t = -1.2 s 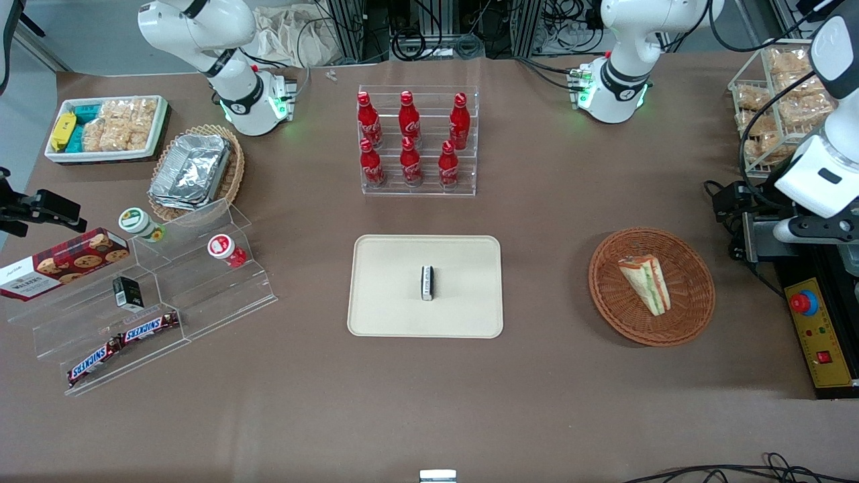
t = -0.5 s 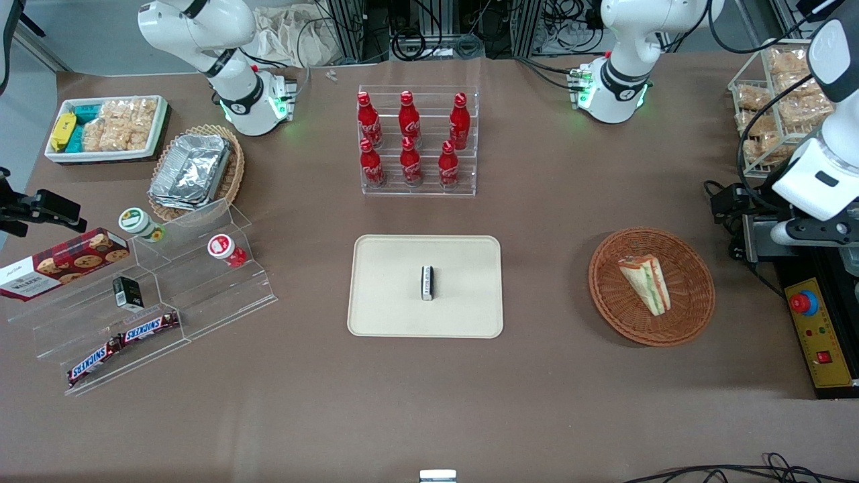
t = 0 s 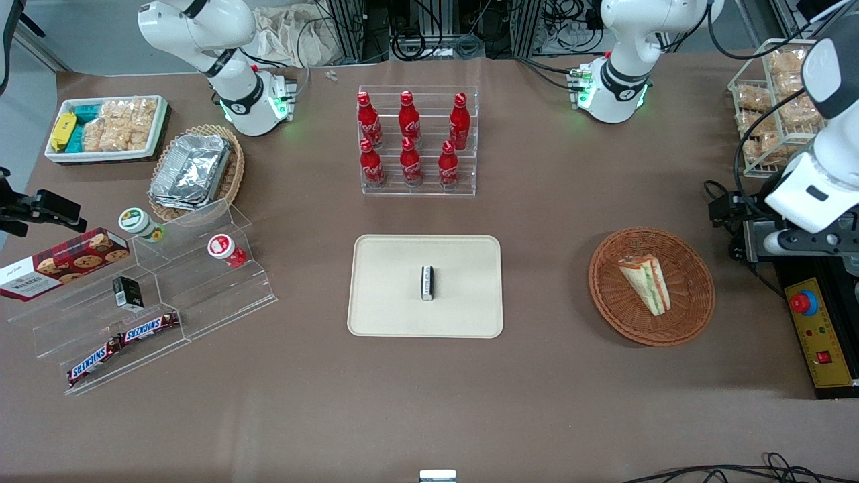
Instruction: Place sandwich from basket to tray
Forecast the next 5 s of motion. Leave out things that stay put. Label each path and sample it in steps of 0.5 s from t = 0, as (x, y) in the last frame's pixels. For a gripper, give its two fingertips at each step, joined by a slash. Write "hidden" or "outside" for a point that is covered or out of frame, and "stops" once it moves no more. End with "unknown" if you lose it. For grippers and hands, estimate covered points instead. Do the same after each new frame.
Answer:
wrapped triangular sandwich: (647, 283) (647, 283) (647, 283) (647, 283) (650, 277) (652, 259) (627, 248) (525, 256) hidden hidden hidden
gripper: (716, 232)/(772, 232) (685, 266)/(729, 257) (651, 289)/(686, 273) (639, 290)/(669, 274) (643, 272)/(658, 264) (656, 248)/(669, 243) (621, 231)/(630, 229) (516, 236)/(525, 237) (481, 259)/(488, 260) (477, 271)/(483, 272) (467, 271)/(495, 276)

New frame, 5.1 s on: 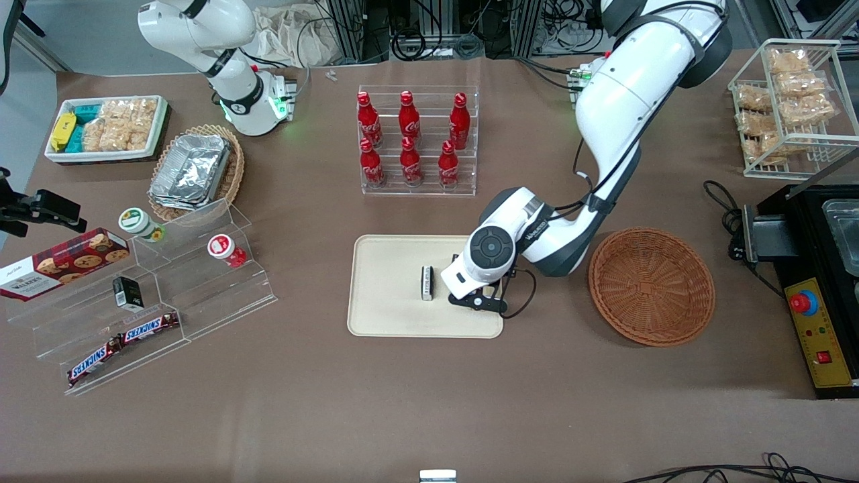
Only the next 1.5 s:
gripper: (466, 271)/(497, 276) (506, 253)/(549, 259) (623, 215)/(678, 223) (709, 215)/(769, 220)

